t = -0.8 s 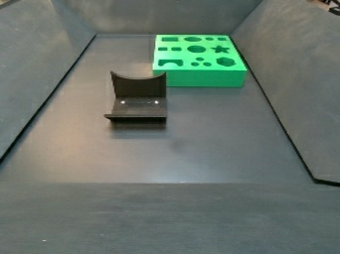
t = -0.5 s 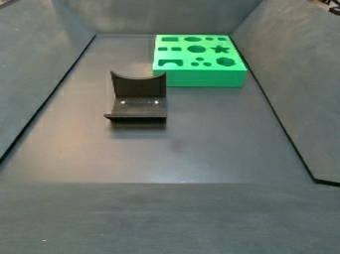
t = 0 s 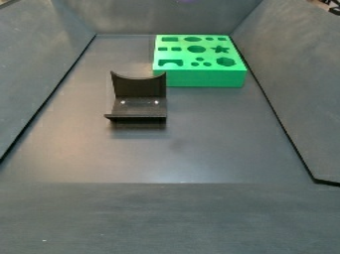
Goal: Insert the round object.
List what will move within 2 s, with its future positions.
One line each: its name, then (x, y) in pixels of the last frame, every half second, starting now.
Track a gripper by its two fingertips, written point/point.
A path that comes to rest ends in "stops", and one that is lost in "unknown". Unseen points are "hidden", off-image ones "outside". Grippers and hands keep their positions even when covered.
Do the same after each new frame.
purple cylinder: (186, 1) (194, 12) (196, 23) (197, 30) (199, 45)
robot gripper: outside (183, 6)/(206, 6) (185, 20)/(208, 20) (186, 29)/(209, 29) (189, 46)/(210, 46)

